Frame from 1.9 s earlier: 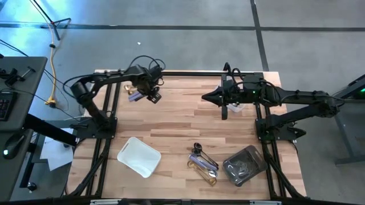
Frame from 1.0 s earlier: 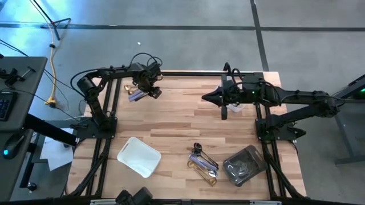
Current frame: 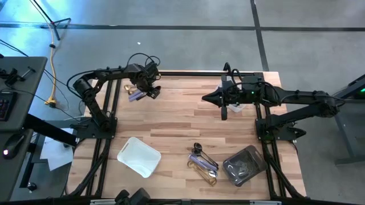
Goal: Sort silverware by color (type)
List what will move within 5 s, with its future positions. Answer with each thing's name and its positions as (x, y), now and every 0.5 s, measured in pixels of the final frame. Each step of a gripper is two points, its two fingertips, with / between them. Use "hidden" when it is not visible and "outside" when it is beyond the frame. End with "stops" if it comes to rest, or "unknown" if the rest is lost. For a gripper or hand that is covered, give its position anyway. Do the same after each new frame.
robot's left gripper: (147, 93)/(151, 96) (146, 94)/(150, 97) (147, 96)/(150, 98) (146, 98)/(149, 100) (146, 98)/(149, 101) (146, 98)/(149, 101) (146, 98)/(149, 101) (145, 98)/(149, 101) (146, 98)/(150, 101) (148, 101)/(149, 102) (149, 102)/(149, 102)

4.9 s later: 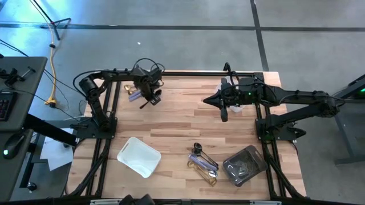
black spoon: (151, 99) (153, 95) (165, 91) (164, 99) (164, 99) (173, 98) (181, 97) (184, 98) (186, 99) (192, 97) (200, 95)
robot's left gripper: (149, 102)/(149, 102) (152, 97)/(152, 97) (165, 93)/(165, 93) (166, 102)/(166, 102) (166, 103)/(166, 103) (169, 102)/(169, 103) (185, 102)/(185, 102) (188, 103)/(188, 103) (188, 103)/(188, 103) (187, 102)/(187, 104) (168, 93)/(169, 99)
robot's right gripper: (204, 101)/(204, 101) (204, 101)/(204, 101) (207, 107)/(207, 107) (205, 106)/(205, 106) (203, 106)/(203, 106) (196, 103)/(196, 103) (187, 101)/(188, 94) (185, 102)/(187, 95) (186, 98)/(186, 97) (186, 97)/(186, 97) (201, 93)/(201, 93)

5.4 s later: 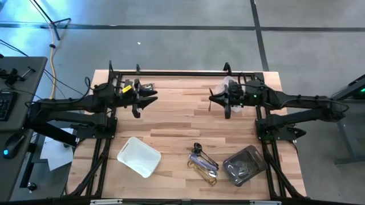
black spoon: (211, 99) (210, 101) (210, 101) (226, 91) (233, 90) (234, 94) stops
robot's right gripper: (209, 98)/(209, 98) (209, 99)/(209, 99) (209, 99)/(209, 99) (221, 82)/(221, 82) (233, 86)/(233, 86) (233, 94)/(233, 94) (231, 96)/(231, 96) (230, 96)/(232, 95) (229, 98)/(234, 95) (229, 98)/(233, 96) (229, 90)/(233, 88)

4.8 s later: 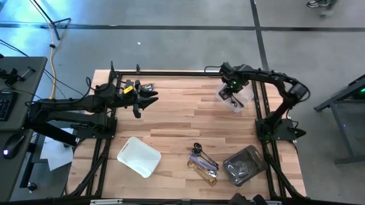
robot's right gripper: (229, 96)/(233, 93) (227, 83)/(231, 80) (218, 85)/(219, 80) (214, 91)/(215, 85) (213, 98)/(213, 92) (209, 100)/(210, 94) (210, 99)/(210, 98) (210, 100)/(210, 100) (210, 101)/(210, 101) (210, 102)/(210, 102) (208, 115)/(208, 115)

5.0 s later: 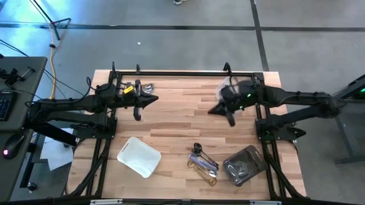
black spoon: (205, 154) (205, 154) (205, 154) (205, 154) (205, 154) (205, 154) (205, 153) (207, 150) (212, 138) (212, 128) (203, 114)
robot's right gripper: (208, 115)/(208, 115) (208, 156)/(208, 156) (207, 157)/(207, 157) (205, 157)/(206, 156) (204, 157)/(208, 153) (206, 154)/(209, 150) (206, 154)/(210, 150) (209, 151)/(209, 151) (213, 138)/(213, 138) (217, 131)/(217, 131) (200, 115)/(200, 115)

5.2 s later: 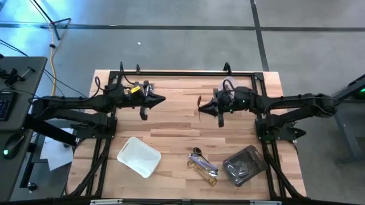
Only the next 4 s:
black spoon: (199, 106) (200, 102) (200, 102) (200, 102) (200, 102) (199, 102) (199, 99) (222, 92) (233, 93)
robot's right gripper: (198, 109)/(198, 109) (198, 104)/(198, 104) (198, 104)/(198, 104) (198, 104)/(198, 104) (198, 104)/(198, 104) (198, 105)/(198, 105) (198, 103)/(198, 103) (220, 87)/(220, 87) (235, 95)/(235, 95)

